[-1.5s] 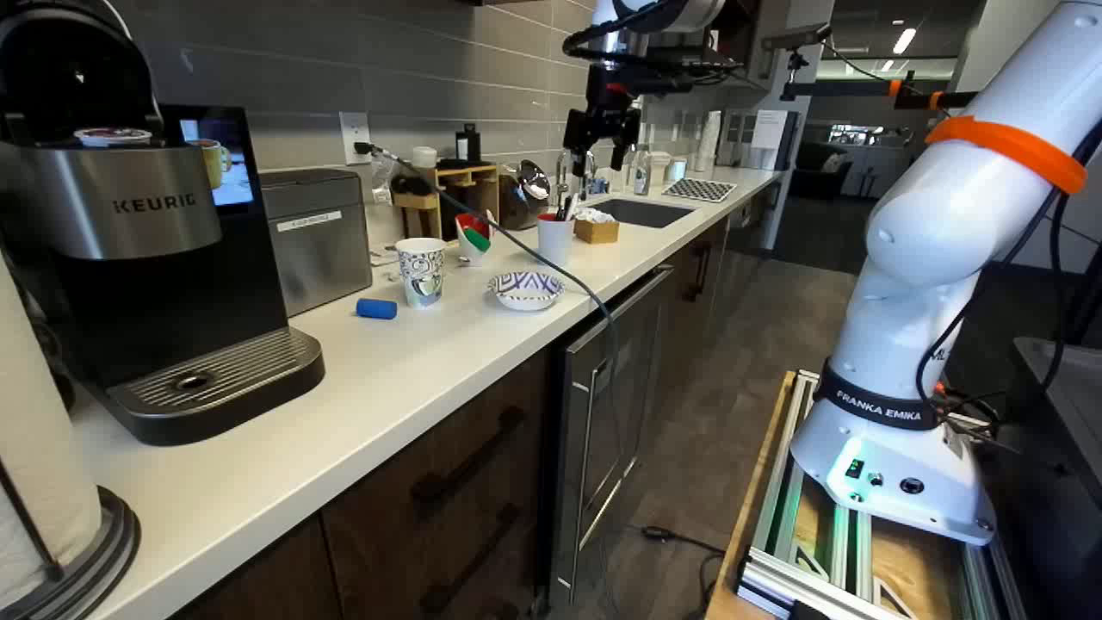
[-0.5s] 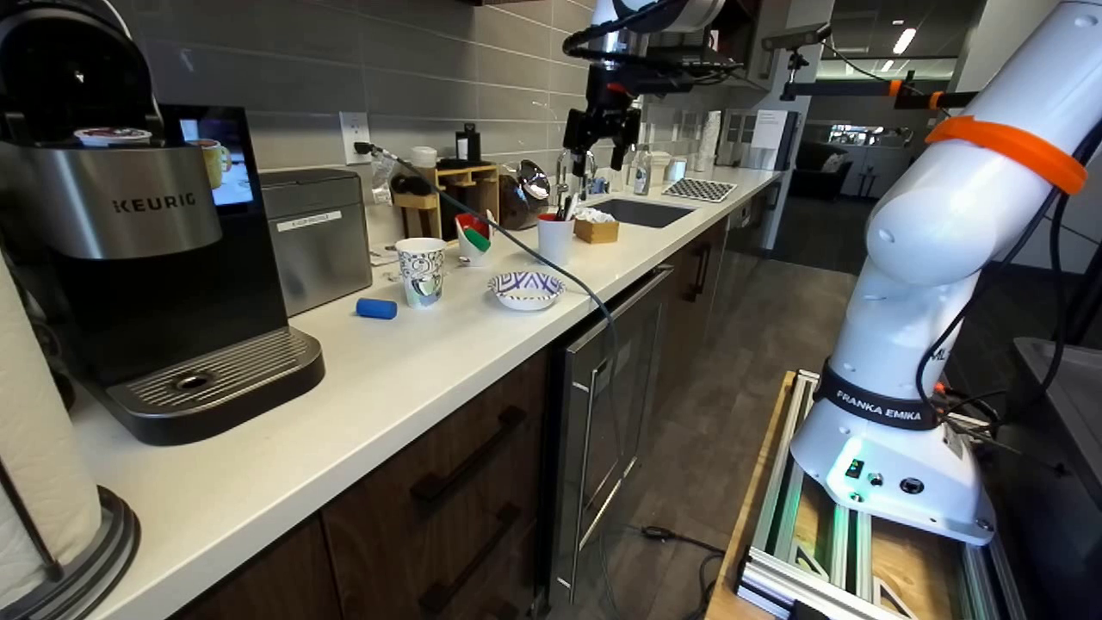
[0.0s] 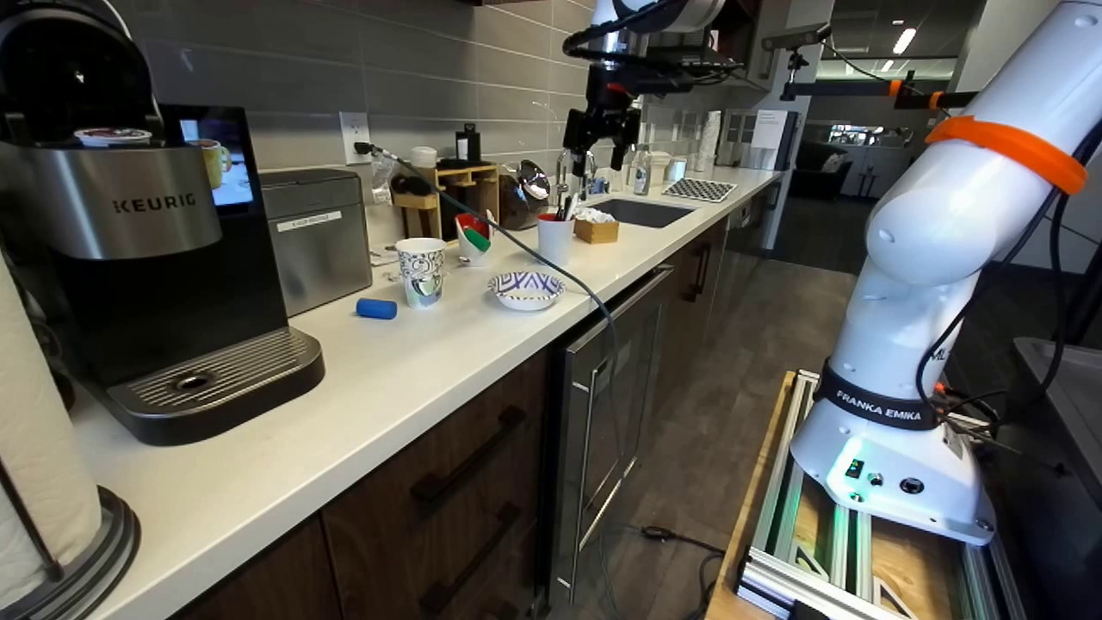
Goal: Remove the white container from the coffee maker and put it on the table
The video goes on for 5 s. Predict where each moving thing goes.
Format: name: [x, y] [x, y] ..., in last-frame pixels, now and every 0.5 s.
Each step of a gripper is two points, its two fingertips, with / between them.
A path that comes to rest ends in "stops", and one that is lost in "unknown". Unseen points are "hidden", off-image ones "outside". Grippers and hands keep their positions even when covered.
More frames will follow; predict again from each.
gripper: [615, 169]/[580, 176] [546, 168]/[508, 173] [451, 166]/[406, 172] [414, 156]/[367, 158] [345, 138]/[277, 148] [253, 123]/[156, 132] [179, 96]/[51, 88] [172, 93]/[40, 83] [179, 116]/[55, 114] [166, 130]/[54, 128] [148, 131]/[67, 129]

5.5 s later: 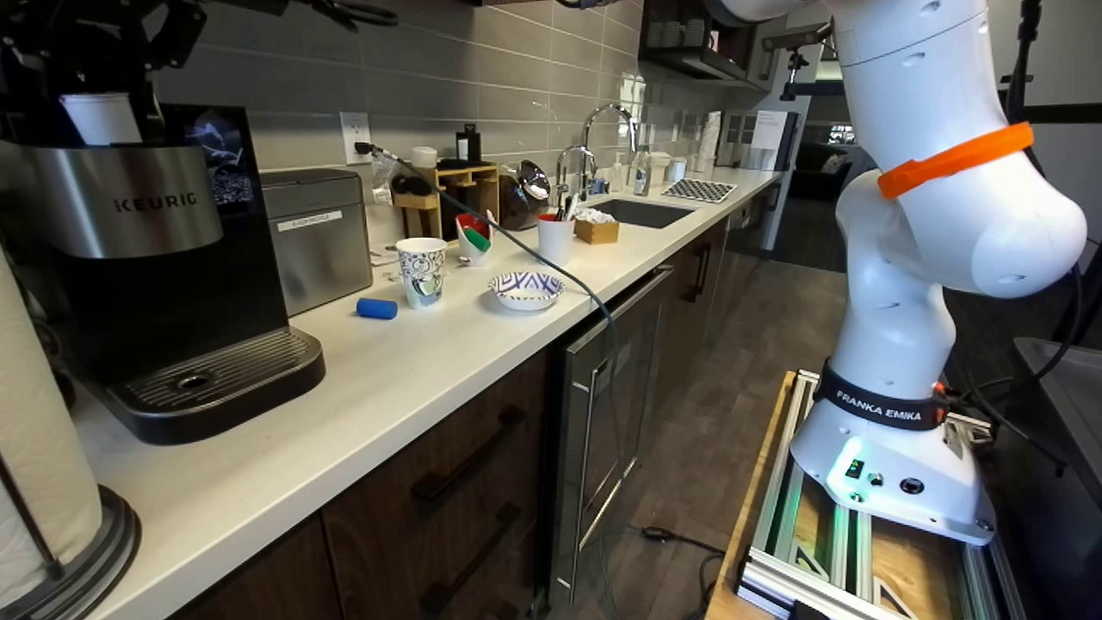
white coffee pod: [103, 121] [144, 71] [282, 64] [402, 142] [433, 235] [420, 278] [391, 302] [362, 326] [351, 328] [342, 329] [341, 329]
gripper: [129, 94]/[54, 89] [168, 49]/[94, 34] [313, 46]/[260, 32] [416, 125]/[379, 124] [450, 234]/[415, 235] [449, 237]/[414, 238] [415, 261]/[381, 262] [377, 307]/[342, 311] [354, 319]/[319, 323] [367, 303]/[314, 307] [364, 276]/[298, 274]

